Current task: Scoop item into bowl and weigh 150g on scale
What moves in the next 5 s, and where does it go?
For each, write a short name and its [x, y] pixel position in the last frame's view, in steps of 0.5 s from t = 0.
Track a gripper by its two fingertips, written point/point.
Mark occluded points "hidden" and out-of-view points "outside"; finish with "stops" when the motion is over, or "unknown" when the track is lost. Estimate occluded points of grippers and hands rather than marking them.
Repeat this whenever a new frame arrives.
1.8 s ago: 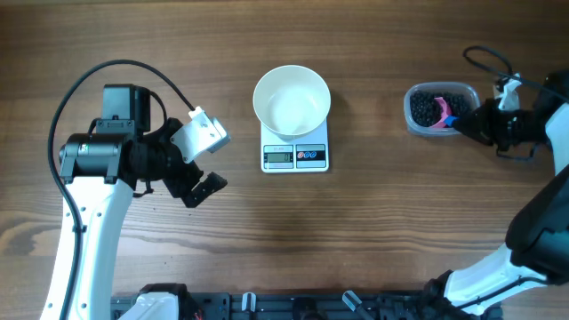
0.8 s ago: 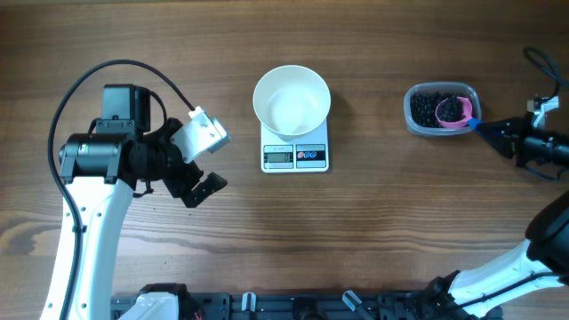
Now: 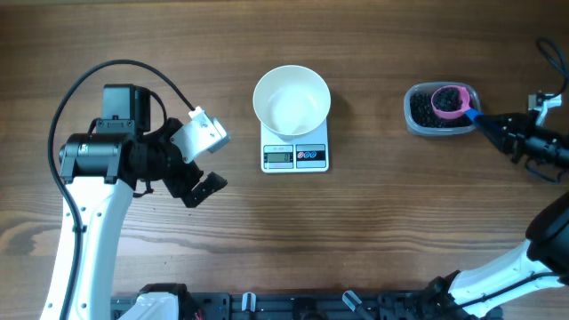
pink scoop with blue handle: [461, 108] [432, 92] [352, 87] [324, 89] [309, 87] [311, 82] hidden hidden hidden hidden hidden
robot's right gripper: [476, 119]/[476, 120] [449, 105]/[449, 106] [373, 96]/[373, 96] [331, 100]/[331, 100] [327, 87]/[327, 87] [326, 90]/[327, 90] [326, 97]/[327, 97] [324, 102]/[325, 102] [461, 100]/[463, 100] [459, 112]/[460, 112] [449, 118]/[450, 117]

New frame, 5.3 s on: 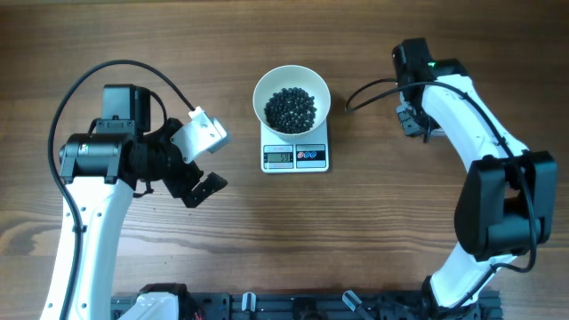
pink scoop with blue handle: hidden [447, 120] [440, 115] [447, 117] [448, 118] [449, 119] [452, 119] [457, 119] [449, 114] [404, 100] [331, 91]
robot's right gripper: [430, 124]/[431, 124] [428, 124]/[429, 123] [436, 125]/[437, 126] [449, 125]/[450, 126] [449, 128]/[449, 128] [452, 131]/[453, 132] [458, 130]/[458, 131] [468, 131]/[468, 131] [465, 130]/[465, 131] [418, 111]/[418, 112] [336, 98]/[337, 98]

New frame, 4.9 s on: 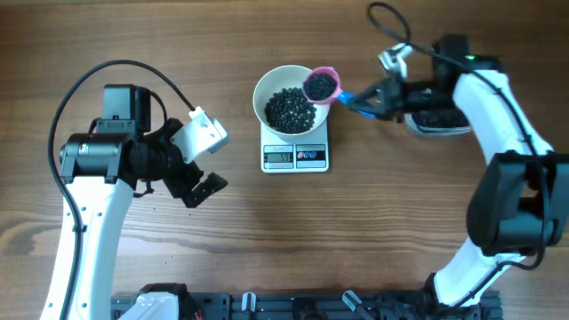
pink scoop with blue handle: [333, 92] [321, 84] [323, 87] [315, 88] [304, 85] [299, 89] hidden hidden hidden [438, 111] [446, 112]
robot's right gripper: [351, 105]/[351, 106] [332, 93]/[333, 93] [336, 98]/[336, 98] [322, 108]/[323, 107] [319, 100]/[320, 100] [312, 104]/[313, 103] [350, 85]/[351, 85] [455, 118]/[456, 119] [432, 121]/[433, 121] [443, 119]/[444, 120] [453, 125]/[454, 125]

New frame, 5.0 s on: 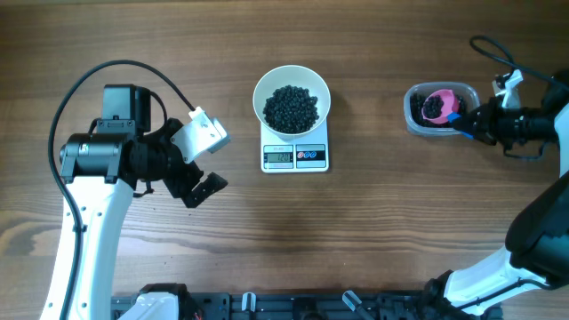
pink scoop with blue handle: [446, 112] [434, 114] [428, 111] [414, 105] [339, 102] [322, 88] [320, 85] [315, 87] [310, 90] stops
robot's right gripper: [453, 124]/[453, 125] [427, 132]/[428, 132] [460, 127]/[461, 128] [412, 123]/[412, 123] [327, 120]/[327, 120] [326, 111]/[327, 111] [320, 112]/[321, 112] [314, 118]/[315, 118] [315, 115]/[316, 114] [314, 113]/[315, 113] [318, 115]/[319, 114]

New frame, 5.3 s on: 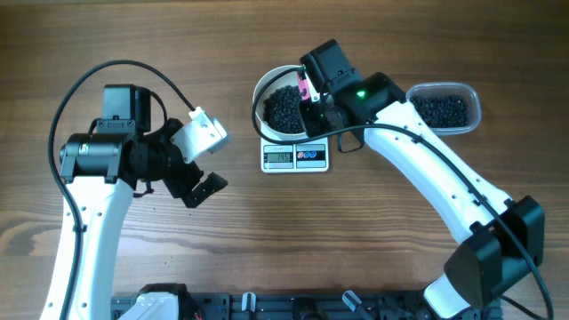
pink scoop with blue handle: [307, 92] [325, 91] [372, 98] [420, 105] [387, 94] [355, 84] [321, 81] [320, 72] [312, 71] [309, 79] [308, 83]
robot's right gripper: [314, 114]/[316, 113] [331, 110]/[332, 110] [442, 108]/[443, 108] [424, 133]/[425, 133] [445, 127]/[446, 128] [390, 100]/[391, 100] [324, 107]/[325, 107] [327, 101]/[328, 101] [320, 100]/[321, 100] [311, 105]/[312, 105] [312, 105]/[313, 104]

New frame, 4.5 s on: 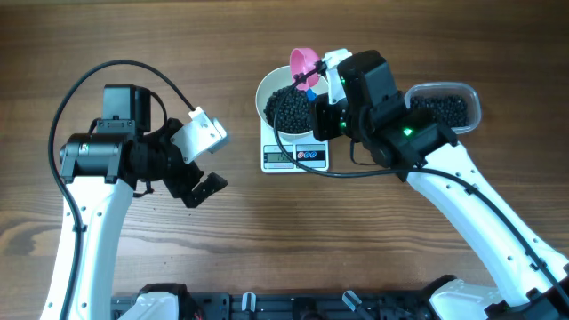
pink scoop with blue handle: [309, 79] [308, 83] [307, 87] [309, 87] [312, 85] [378, 84] [414, 105] [402, 143] [390, 181] [379, 194] [377, 204]
robot's right gripper: [311, 105]/[312, 105] [312, 105]/[313, 104] [319, 100]/[320, 100] [318, 114]/[319, 113] [315, 113]/[316, 112] [361, 91]/[362, 91] [457, 112]/[458, 112] [465, 113]/[466, 113] [391, 199]/[392, 199] [383, 204]/[392, 212] [410, 110]/[431, 135]

